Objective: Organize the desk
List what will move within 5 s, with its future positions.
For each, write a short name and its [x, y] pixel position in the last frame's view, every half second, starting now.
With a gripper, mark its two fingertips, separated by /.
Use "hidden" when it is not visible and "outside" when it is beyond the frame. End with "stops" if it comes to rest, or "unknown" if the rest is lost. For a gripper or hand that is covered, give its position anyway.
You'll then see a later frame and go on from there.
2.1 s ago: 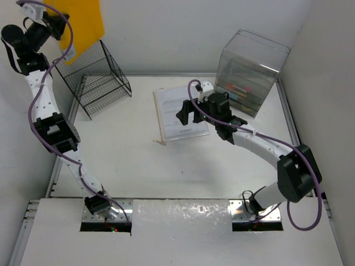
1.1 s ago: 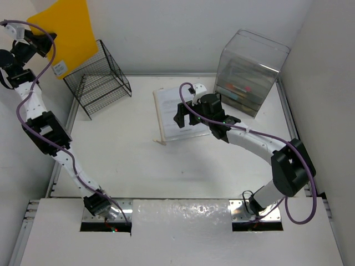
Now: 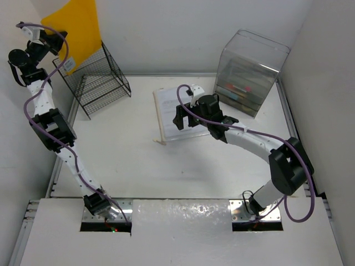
yellow folder: [75, 32] [79, 35] [80, 38] [79, 36] [78, 37] [79, 41] [81, 45] [77, 42] [72, 40] [78, 46] [83, 50]
robot's left gripper: [64, 30]/[66, 31] [68, 34]/[70, 36] [69, 35]/[71, 37] [67, 33]/[69, 35] [67, 33]/[69, 35] [69, 37]/[71, 39] [63, 39]/[76, 47] [52, 34]/[67, 37] [54, 30]/[55, 31] [63, 40]/[64, 41] [62, 43]/[72, 48]

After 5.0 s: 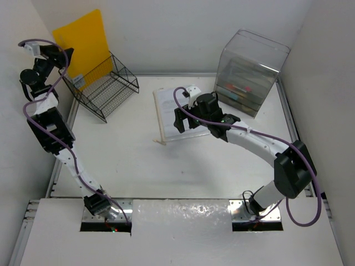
yellow folder: [83, 50] [82, 49] [79, 44] [84, 53] [83, 52] [79, 47] [80, 52] [84, 56] [86, 57] stops
robot's left gripper: [63, 43]/[71, 47] [60, 41]/[65, 42] [57, 35]/[59, 36] [62, 46]/[65, 46] [56, 47]/[67, 50] [54, 41]/[55, 41] [55, 51]/[56, 51] [59, 51]/[61, 52] [45, 35]/[57, 40] [58, 25]/[71, 31] [67, 34]/[68, 34]

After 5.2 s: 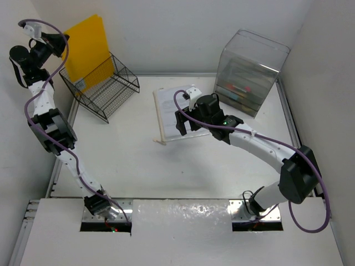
yellow folder: [87, 55] [81, 50] [84, 56] [86, 61] stops
clear zip document pouch: [180, 113] [180, 113] [180, 113] [180, 113] [180, 113] [180, 113] [177, 121] [178, 128] [183, 129] [187, 125] [174, 98]
robot's left gripper: [67, 34]/[68, 35] [57, 34]/[58, 35] [63, 42]/[64, 42] [63, 45]/[74, 50] [39, 31]/[60, 33] [29, 27]/[54, 29] [96, 59]/[113, 74] [152, 122]/[149, 143] [163, 124]/[160, 144] [167, 132]/[167, 133] [163, 105]/[163, 106]
robot's right gripper: [177, 126]/[194, 116] [178, 126]/[195, 116] [178, 125]/[195, 115] [178, 126]/[195, 116] [164, 119]/[181, 111] [158, 130]/[171, 123] [169, 136]/[170, 136] [169, 131]/[169, 131] [169, 134]/[170, 134] [171, 130]/[172, 129] [214, 109]/[233, 106]

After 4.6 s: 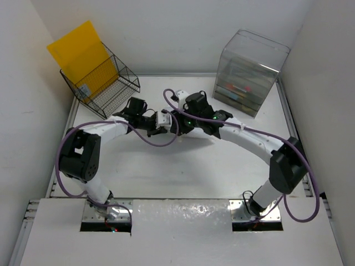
clear zip document pouch: [187, 124] [171, 94] [116, 47] [92, 29] [93, 38] [87, 48] [94, 55] [96, 57] stops
robot's left gripper: [167, 131]/[167, 131] [162, 99]/[162, 100] [91, 38]/[92, 38] [87, 38]/[88, 39] [89, 48]/[89, 48] [79, 56]/[80, 56] [77, 59]/[84, 62] [73, 57]/[81, 59] [72, 42]/[82, 43] [74, 46]/[85, 46] [70, 51]/[81, 49]
robot's right gripper: [172, 129]/[177, 126] [215, 109]/[235, 107] [210, 121]/[229, 117] [210, 123]/[229, 119] [210, 124]/[229, 119] [209, 124]/[228, 120] [208, 126]/[227, 121] [208, 126]/[226, 121] [207, 128]/[226, 122] [208, 129]/[226, 124] [208, 130]/[227, 125]

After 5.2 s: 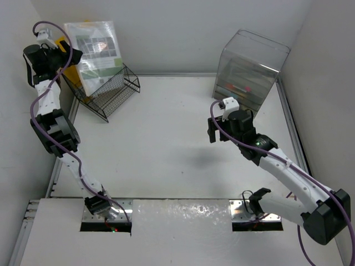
clear zip document pouch: [97, 58] [96, 57] [100, 57] [96, 51] [95, 50] [96, 62] [92, 66] [92, 68] [95, 71] stops
robot's left gripper: [70, 53]/[81, 52] [73, 53]/[84, 51] [92, 53]/[92, 53] [91, 52]/[92, 52] [91, 51]/[92, 51] [93, 66]/[94, 66] [90, 73]/[93, 73] [79, 69]/[92, 68] [43, 52]/[69, 51] [74, 122]/[95, 125] [83, 159]/[104, 163]
robot's right gripper: [208, 131]/[227, 125] [209, 132]/[228, 126] [213, 132]/[232, 126] [212, 130]/[232, 125] [213, 130]/[232, 124] [213, 130]/[232, 124] [213, 129]/[232, 124] [212, 130]/[232, 125] [218, 140]/[239, 137] [222, 149]/[243, 147] [232, 162]/[253, 163]

